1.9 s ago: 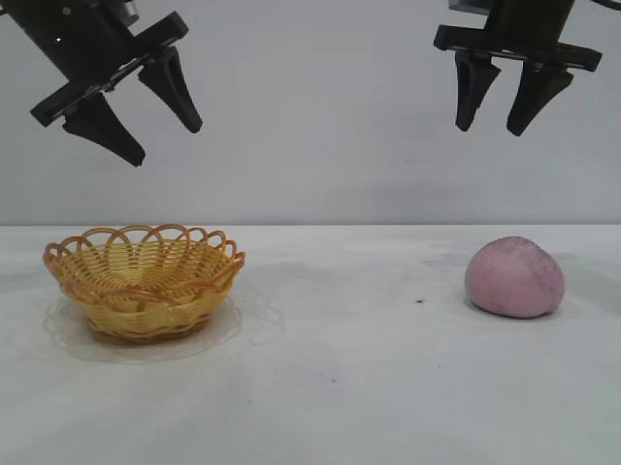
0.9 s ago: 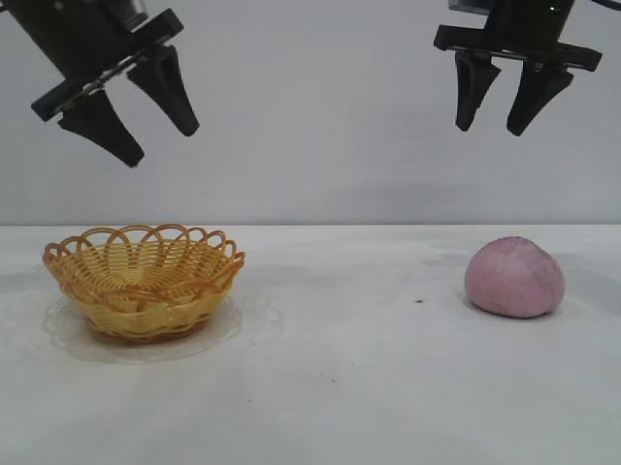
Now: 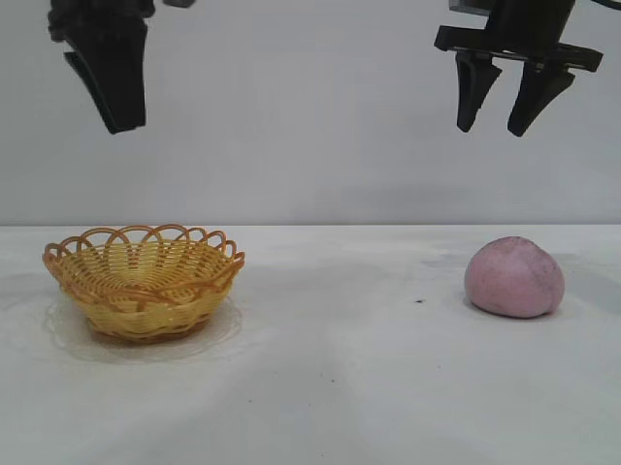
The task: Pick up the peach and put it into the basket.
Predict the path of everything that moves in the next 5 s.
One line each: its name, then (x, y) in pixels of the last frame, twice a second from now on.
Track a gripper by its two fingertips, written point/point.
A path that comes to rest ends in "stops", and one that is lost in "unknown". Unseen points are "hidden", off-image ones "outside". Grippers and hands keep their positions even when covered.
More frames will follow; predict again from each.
yellow wicker basket: (144, 284) (144, 284) (144, 284) (174, 259) (211, 227) (287, 173) (304, 221) (315, 244) (314, 265) (313, 273) (313, 273)
left gripper: (122, 131)/(135, 125) (128, 203)/(133, 199) (139, 246)/(143, 238) (130, 219)/(139, 215) (129, 189)/(142, 186) (184, 164)/(199, 150) (198, 223)/(213, 205) (211, 250)/(225, 229) (186, 278)/(250, 236) (134, 242)/(219, 210) (60, 175)/(134, 176)

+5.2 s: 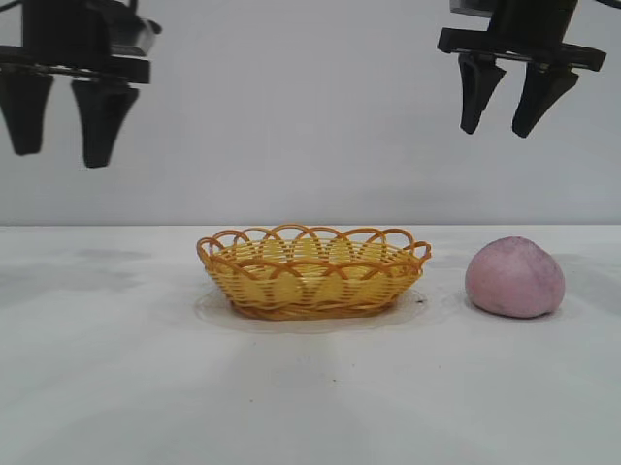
right gripper: (468, 133)/(520, 137) (470, 134)/(522, 137) (472, 135)/(524, 138) (473, 135)/(525, 138) (474, 136)/(527, 139) (476, 137)/(529, 140) (490, 120)/(543, 123) (507, 96)/(562, 99) (493, 99)/(551, 108) (496, 117)/(555, 128) (497, 165)/(552, 171)

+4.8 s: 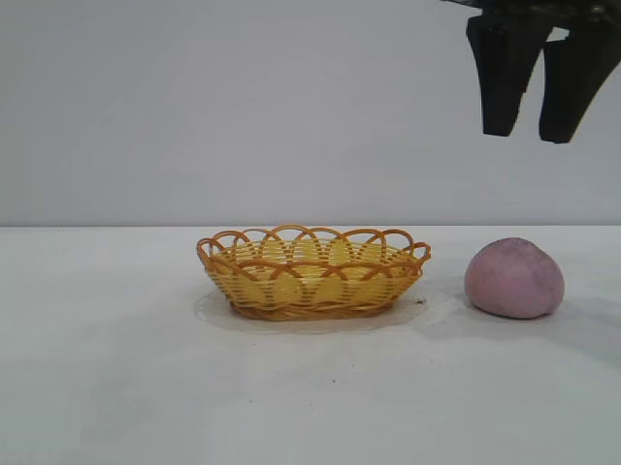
pink peach: (514, 277) (514, 277) (513, 279) (492, 228) (467, 157) (395, 119) (355, 183) (320, 248) (321, 260) stops
right gripper: (497, 134)/(555, 141) (497, 200)/(548, 202) (495, 257)/(540, 255) (478, 209)/(515, 206) (458, 138)/(486, 132) (388, 97)/(412, 89) (344, 163)/(370, 156) (306, 229)/(333, 224) (300, 225)/(353, 226) (392, 182)/(449, 183) (532, 164)/(586, 166)

